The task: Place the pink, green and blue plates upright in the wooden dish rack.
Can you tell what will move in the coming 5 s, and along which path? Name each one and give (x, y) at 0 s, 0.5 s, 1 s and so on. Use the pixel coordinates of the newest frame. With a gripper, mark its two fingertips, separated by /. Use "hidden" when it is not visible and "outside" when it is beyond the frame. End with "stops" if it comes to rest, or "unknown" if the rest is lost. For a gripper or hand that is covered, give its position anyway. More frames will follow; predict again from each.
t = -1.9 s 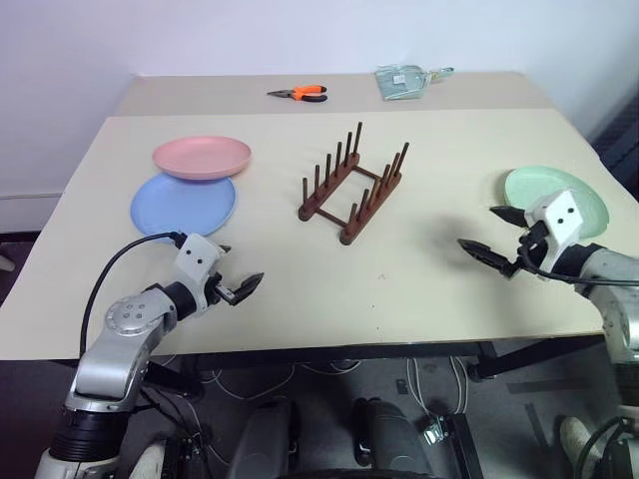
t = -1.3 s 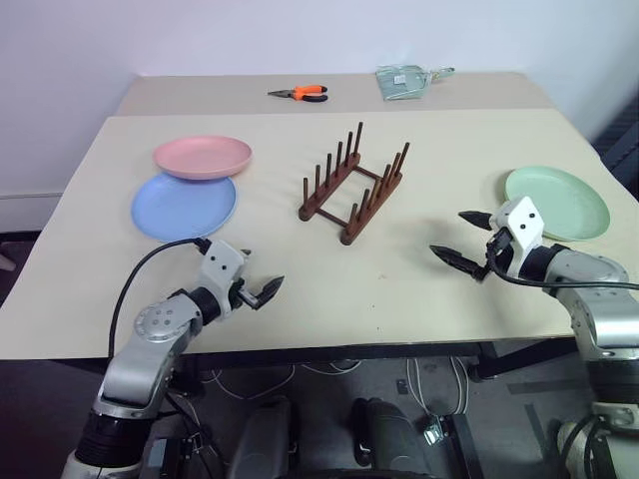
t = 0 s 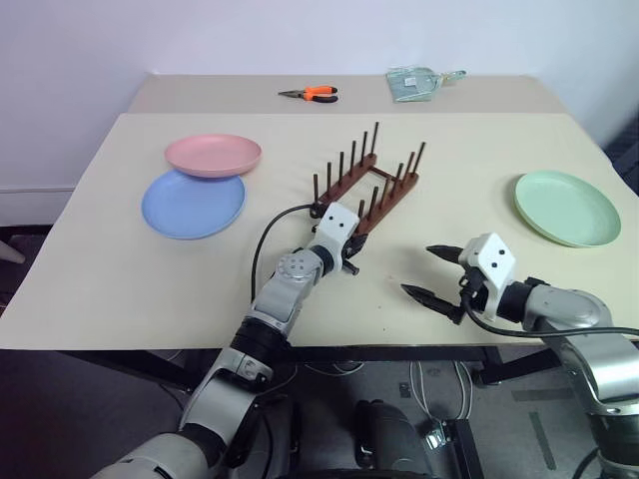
wooden dish rack: (367, 186) (390, 204) (412, 223) (410, 205) (405, 194) (414, 196) (411, 195) stops
pink plate: (213, 156) (209, 157) (206, 158) (204, 158) (200, 158) (210, 155) (213, 143) (319, 86) (379, 88) (403, 96) (443, 110)
green plate: (567, 209) (563, 207) (558, 205) (557, 204) (551, 201) (561, 207) (559, 205) stops
blue plate: (194, 202) (190, 203) (187, 205) (185, 205) (181, 206) (190, 202) (187, 203) stops
left gripper: (356, 229)/(367, 233) (351, 255)/(358, 262) (346, 282)/(348, 291) (357, 250)/(360, 258) (299, 214)/(329, 237) (165, 166)/(176, 154) (184, 166)/(191, 160) (270, 108)/(274, 104) (321, 103)/(325, 100) (321, 143)/(328, 149) (317, 205)/(328, 225)
right gripper: (425, 249)/(400, 284) (448, 266)/(434, 286) (471, 283)/(468, 288) (459, 246)/(455, 250) (437, 229)/(416, 261) (410, 222)/(390, 261) (409, 241)/(390, 281) (389, 167)/(370, 222) (378, 149)/(372, 180) (403, 147)/(403, 154) (447, 139)/(442, 145)

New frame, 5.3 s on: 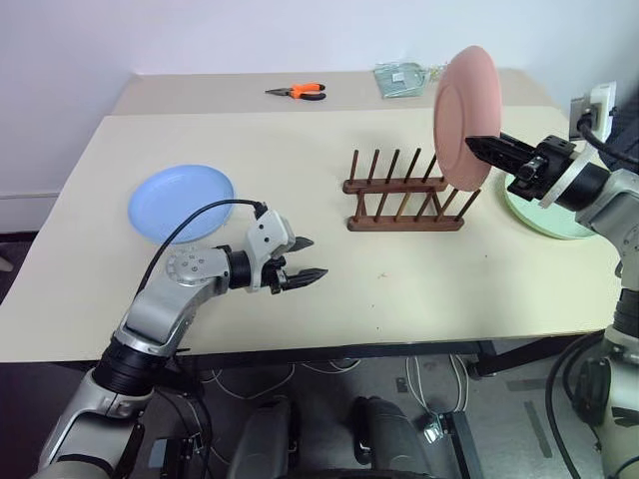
pink plate: (467, 119) (469, 129) (467, 144) (464, 159) (462, 158) (464, 158) (466, 159) (471, 159) stops
green plate: (555, 202) (553, 201) (551, 200) (549, 200) (552, 135) (560, 57) (494, 32) (453, 94) (429, 142) (428, 152) (426, 162)
left gripper: (315, 242)/(329, 270) (321, 246)/(335, 275) (324, 246)/(338, 275) (326, 246)/(341, 275) (328, 244)/(342, 274) (323, 246)/(337, 274) (316, 242)/(332, 270) (314, 242)/(330, 270) (299, 242)/(314, 266) (229, 238)/(241, 242) (160, 234)/(168, 218)
right gripper: (473, 134)/(465, 140) (502, 145)/(482, 155) (533, 162)/(501, 176) (565, 179)/(520, 198) (557, 136)/(525, 154) (567, 62)/(541, 72) (511, 34)/(498, 39) (470, 92)/(460, 96) (431, 135)/(423, 141) (383, 157)/(376, 180) (335, 180)/(329, 219)

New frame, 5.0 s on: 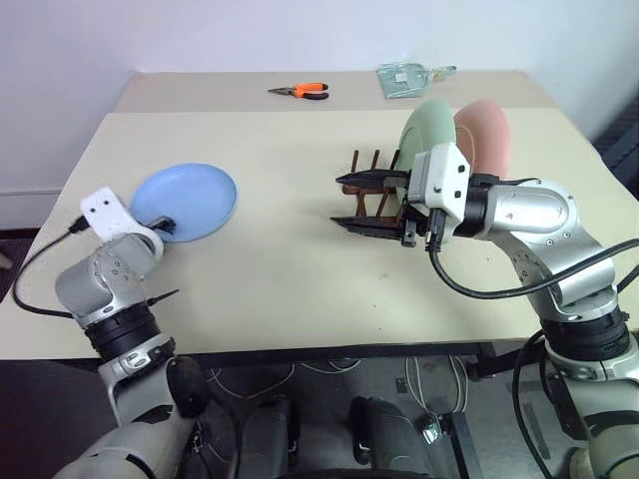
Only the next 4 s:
pink plate: (472, 161) (470, 160) (466, 159) (460, 158) (462, 158) (457, 157) (459, 157) (459, 157) (466, 160)
green plate: (426, 162) (425, 161) (421, 160) (415, 159) (416, 159) (411, 158) (413, 158) (413, 158) (421, 161)
blue plate: (184, 203) (239, 151) (286, 113) (318, 94) (350, 72) (377, 110) (365, 119) (366, 152) (373, 160)
left gripper: (160, 234)/(168, 218) (192, 161)/(197, 155) (165, 115)/(177, 106) (94, 93)/(120, 77) (130, 130)/(174, 130) (247, 189)/(274, 200) (252, 197)/(278, 209) (256, 197)/(282, 210) (238, 216)/(263, 230)
right gripper: (335, 180)/(329, 219) (335, 171)/(327, 223) (334, 155)/(325, 197) (332, 142)/(323, 158) (353, 94)/(340, 99) (375, 97)/(366, 98) (363, 104)/(354, 106) (381, 113)/(342, 118) (464, 142)/(427, 176)

